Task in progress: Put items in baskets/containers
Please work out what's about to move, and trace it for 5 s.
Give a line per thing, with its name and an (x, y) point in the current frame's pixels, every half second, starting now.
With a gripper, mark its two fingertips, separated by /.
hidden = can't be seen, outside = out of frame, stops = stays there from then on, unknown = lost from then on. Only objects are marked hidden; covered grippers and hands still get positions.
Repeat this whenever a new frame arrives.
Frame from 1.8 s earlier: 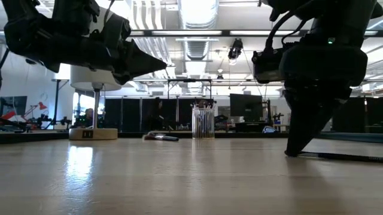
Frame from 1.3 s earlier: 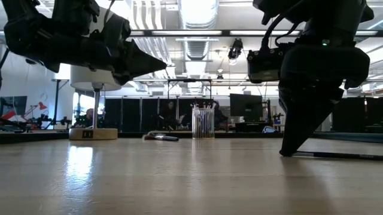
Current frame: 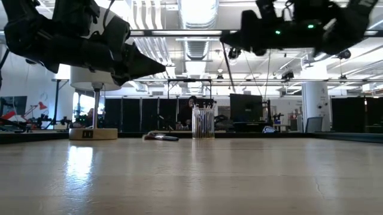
thin black makeup brush: (228, 66) (209, 76) (199, 96) (198, 110) (200, 120) stops
robot's left gripper: (164, 69)/(164, 69) (164, 70)/(164, 70) (164, 72)/(164, 72) (164, 72)/(164, 72) (163, 74)/(163, 74) (168, 91)/(169, 91) (173, 113)/(178, 112) (173, 133)/(179, 134) (173, 142)/(177, 141) (151, 113)/(156, 114) (151, 119)/(157, 119)
robot's right gripper: (220, 42)/(220, 42) (206, 54)/(206, 54) (195, 80)/(195, 80) (194, 91)/(194, 91) (194, 93)/(196, 94) (217, 79)/(217, 80) (244, 54)/(244, 54) (251, 46)/(251, 46) stops

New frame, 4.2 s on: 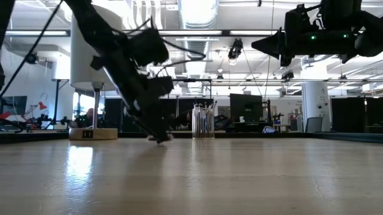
large fluffy makeup brush: (160, 138) (160, 138) (160, 138) (159, 138) (157, 139) (159, 139) (159, 140) (165, 105) (173, 61) (177, 34) (178, 33)
robot's left gripper: (161, 139)/(164, 139) (152, 109)/(158, 109) (151, 125)/(158, 125) (157, 135)/(163, 134) (153, 145)/(159, 147) (151, 162)/(152, 163) (163, 143)/(164, 143) (177, 116)/(178, 116) (178, 47)/(178, 44) (181, 31)/(181, 29) (182, 30)/(182, 27)
robot's right gripper: (251, 46)/(251, 46) (251, 46)/(251, 46) (251, 46)/(251, 46) (251, 46)/(251, 46) (251, 46)/(251, 46) (250, 50)/(250, 50) (255, 64)/(255, 64) (254, 74)/(253, 75) (235, 46)/(235, 54) (197, 12)/(199, 29) (180, 9)/(184, 26)

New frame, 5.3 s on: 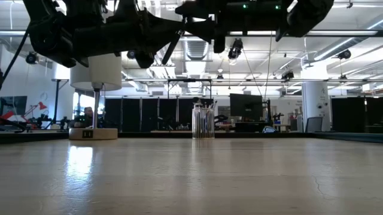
large fluffy makeup brush: (178, 33) (178, 35) (180, 35) (199, 57) (203, 85) (205, 108) (206, 114) stops
robot's left gripper: (183, 30)/(182, 28) (183, 33)/(183, 29) (175, 43)/(175, 36) (147, 65)/(147, 63) (142, 70)/(142, 70) (142, 72)/(142, 72) (142, 72)/(142, 72) (142, 75)/(142, 75) (142, 72)/(142, 72) (131, 75)/(131, 75) (128, 70)/(128, 70)
robot's right gripper: (176, 11)/(180, 25) (176, 17)/(177, 18) (182, 17)/(182, 17) (196, 43)/(196, 43) (201, 72)/(201, 72) (199, 97)/(199, 97) (198, 101)/(199, 101) (200, 89)/(204, 90) (201, 84)/(205, 85) (225, 73)/(225, 73) (260, 65)/(260, 65)

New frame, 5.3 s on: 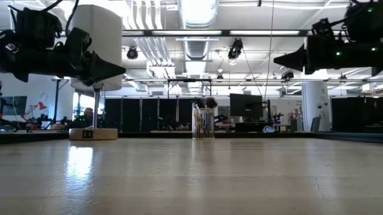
robot's left gripper: (124, 70)/(124, 70) (118, 65)/(118, 65) (107, 70)/(107, 70) (102, 70)/(102, 70) stops
robot's right gripper: (272, 61)/(272, 61) (280, 54)/(280, 54) (284, 63)/(284, 63) (291, 61)/(291, 61) (293, 70)/(293, 70) (293, 65)/(293, 65) stops

